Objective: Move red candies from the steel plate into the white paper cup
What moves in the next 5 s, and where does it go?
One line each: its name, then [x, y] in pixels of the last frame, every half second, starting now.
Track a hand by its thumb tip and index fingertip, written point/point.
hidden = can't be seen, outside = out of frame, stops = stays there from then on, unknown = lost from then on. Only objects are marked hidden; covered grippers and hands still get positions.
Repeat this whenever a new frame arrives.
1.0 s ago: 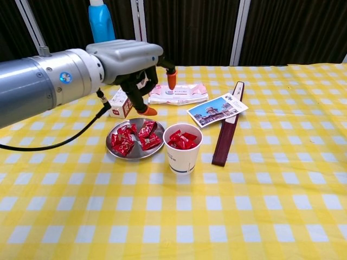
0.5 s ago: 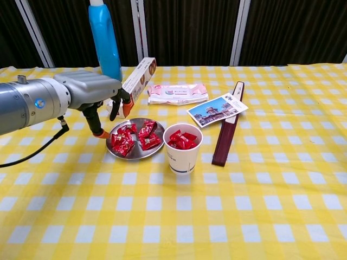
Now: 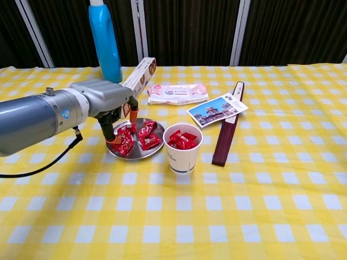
red wrapped candy: [150, 141] [150, 141] [150, 141] [150, 141] [150, 144] [148, 133] [171, 109] [186, 125] [190, 136] [190, 140] [190, 140]
robot hand with orange fingertips: [121, 141]/[133, 123] [134, 142]/[141, 129] [139, 144]/[145, 133] [143, 148]/[149, 137] [146, 148]/[149, 140] [143, 136]/[146, 130] [165, 111]/[169, 105] [180, 130]/[184, 121] [178, 118]/[187, 99] [112, 89]/[125, 52] [25, 87]/[44, 28]

